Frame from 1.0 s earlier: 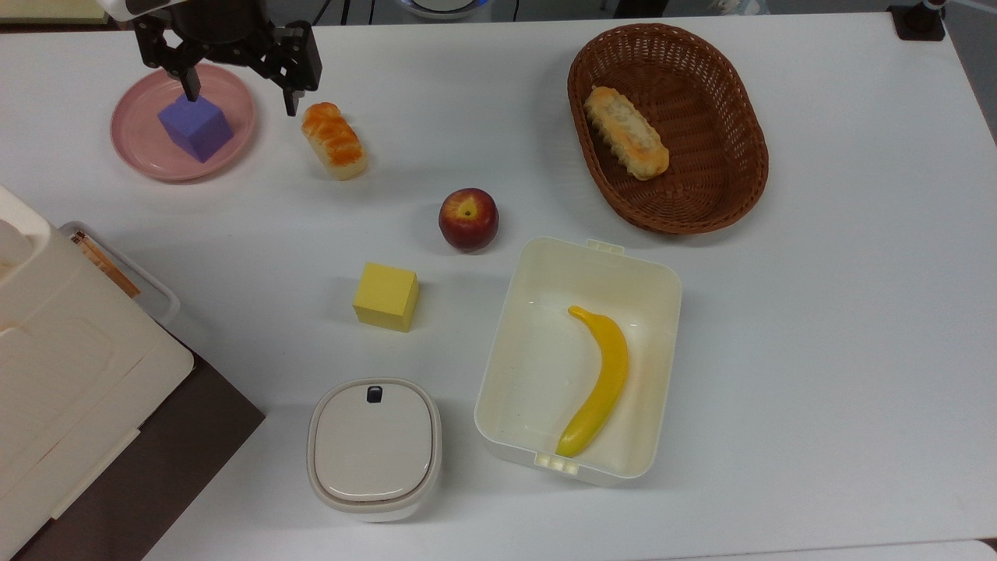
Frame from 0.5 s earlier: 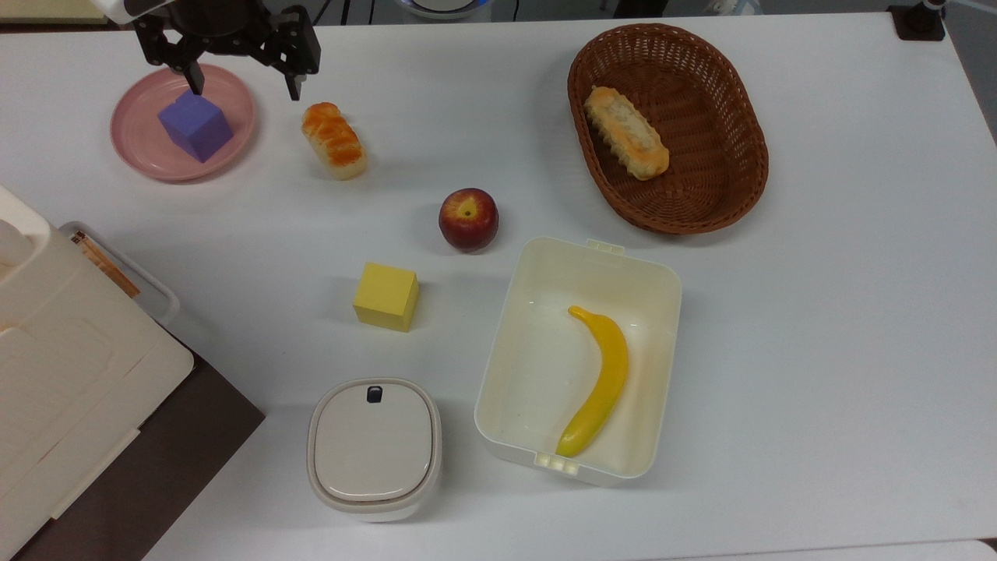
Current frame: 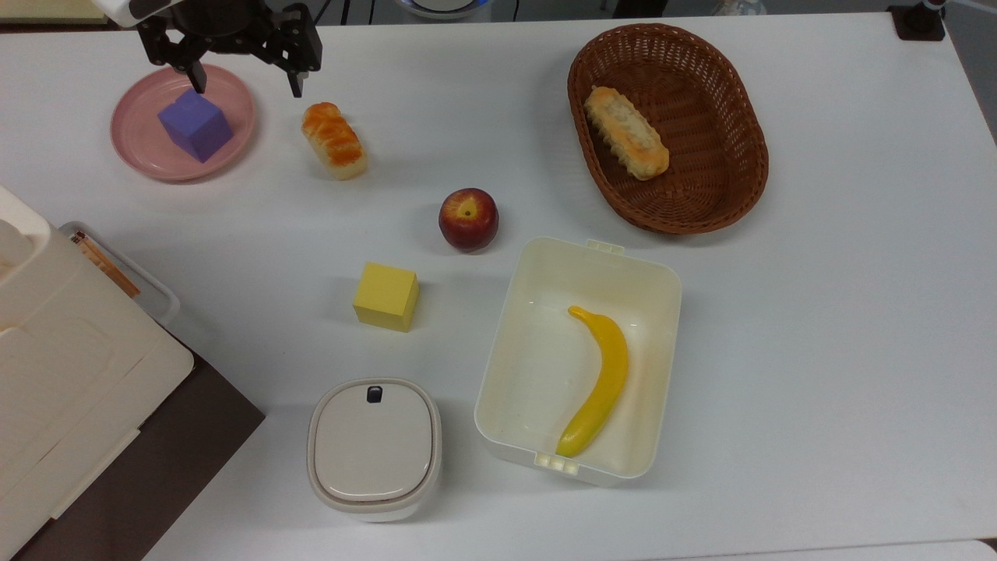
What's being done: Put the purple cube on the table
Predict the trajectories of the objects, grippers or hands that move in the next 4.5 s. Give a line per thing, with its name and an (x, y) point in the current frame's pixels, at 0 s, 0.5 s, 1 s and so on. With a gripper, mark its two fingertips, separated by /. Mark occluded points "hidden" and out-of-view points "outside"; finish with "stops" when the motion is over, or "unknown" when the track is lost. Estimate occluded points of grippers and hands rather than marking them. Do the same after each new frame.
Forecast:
purple cube: (196, 125) (196, 125) (196, 125) (196, 125) (196, 125) (196, 125) (201, 125) (199, 119) (197, 125) (321, 212)
gripper: (204, 86)/(293, 90) (186, 69)/(274, 75) (179, 58)/(259, 66) (156, 48)/(229, 47) (141, 74)/(209, 70) (152, 104)/(218, 98) (175, 124)/(239, 115) (178, 125)/(217, 119) (172, 125)/(215, 120) (224, 153)/(300, 154)

